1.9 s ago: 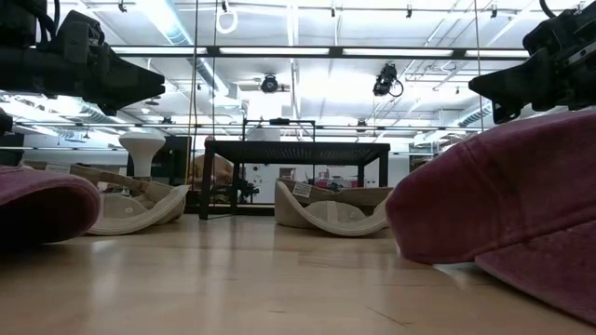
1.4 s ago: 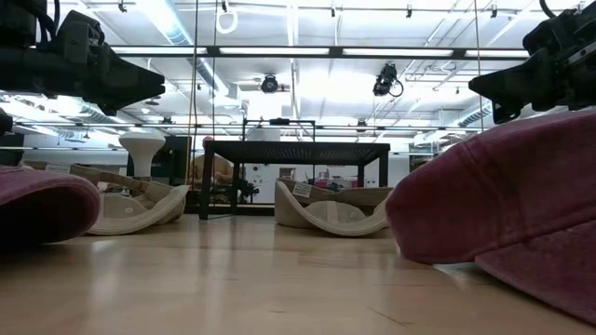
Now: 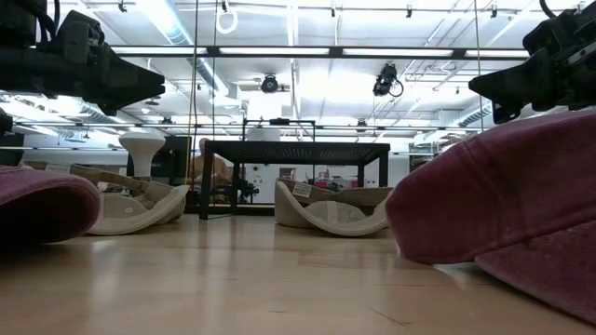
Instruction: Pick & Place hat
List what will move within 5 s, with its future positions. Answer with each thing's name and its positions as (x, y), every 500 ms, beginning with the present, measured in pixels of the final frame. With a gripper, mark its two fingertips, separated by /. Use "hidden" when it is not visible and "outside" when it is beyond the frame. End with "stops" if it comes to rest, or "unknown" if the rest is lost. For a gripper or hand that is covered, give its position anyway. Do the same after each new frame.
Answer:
robot's left gripper: (164, 88)/(163, 78) (164, 88)/(163, 78) (164, 88)/(163, 78) (164, 88)/(163, 78) (164, 88)/(163, 78) (164, 88)/(163, 78) (164, 88)/(163, 78) (164, 88)/(163, 78) (161, 77)/(152, 62) (158, 76)/(148, 57) (158, 72)/(148, 50)

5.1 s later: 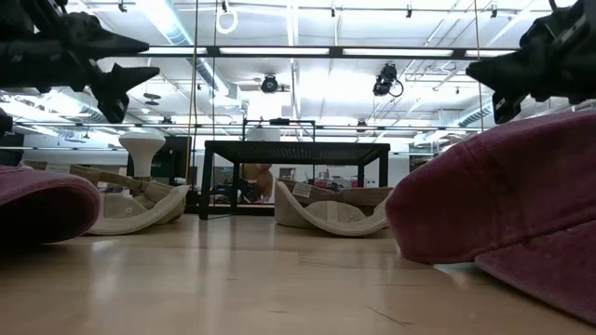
robot's left gripper: (158, 68)/(148, 45) (160, 31)/(150, 9) outside outside outside outside outside outside stops
robot's right gripper: (470, 65)/(467, 68) (472, 31)/(470, 35) outside outside outside outside outside (439, 54)/(439, 54) (466, 81)/(466, 81) (504, 110)/(503, 111) (538, 127)/(536, 128)

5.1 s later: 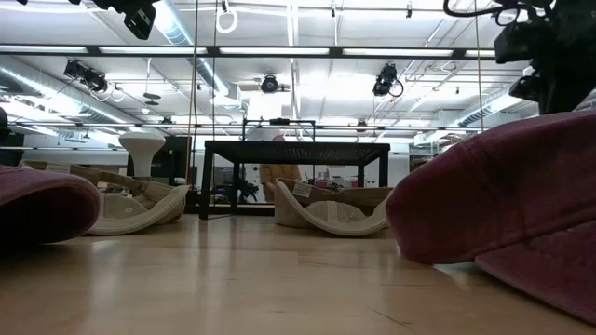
beige baseball cap: hidden hidden hidden hidden hidden hidden hidden hidden hidden (484, 128) (448, 84)
robot's right gripper: (546, 131)/(544, 132) (561, 155)/(541, 157) (559, 162)/(539, 164) (551, 163)/(531, 167) (562, 180)/(535, 181) (553, 189)/(524, 187) (541, 191)/(534, 190) (554, 187)/(553, 187) (523, 132)/(523, 132) (500, 72)/(500, 72) (463, 16)/(463, 16)

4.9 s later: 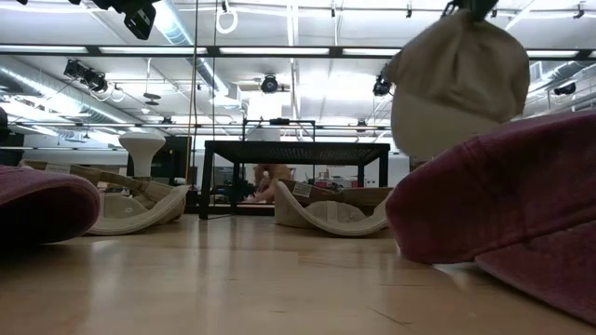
beige baseball cap: (456, 84) (415, 84) (375, 85) (344, 85) (330, 87) (327, 97) (335, 93) (347, 84) (352, 79) (351, 78) (346, 83)
robot's right gripper: (473, 24)/(473, 24) (411, 8)/(411, 8) (370, 35)/(370, 35) (353, 39)/(353, 39) (343, 43)/(343, 43) (340, 60)/(340, 60) (348, 55)/(348, 55) (360, 40)/(360, 40) (364, 32)/(364, 32) (362, 28)/(362, 28) (357, 46)/(357, 46)

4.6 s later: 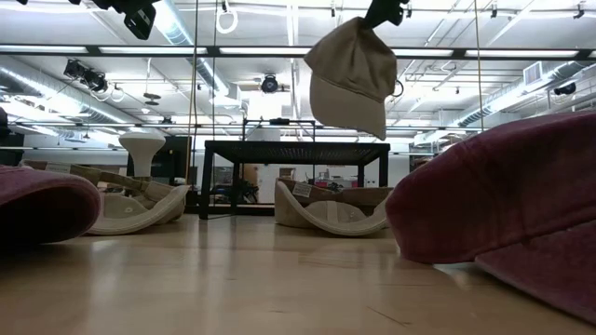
beige baseball cap: (351, 77) (345, 84) (339, 91) (339, 100) (339, 107) (336, 114) (335, 120) (336, 122) (336, 125) stops
robot's right gripper: (363, 29)/(363, 29) (354, 45)/(354, 45) (345, 49)/(345, 49) (343, 64)/(343, 64) (337, 77)/(337, 77) (335, 94)/(335, 94) (335, 102)/(335, 102) (335, 102)/(335, 102) (334, 107)/(334, 107) (335, 112)/(335, 112) (330, 111)/(330, 111)

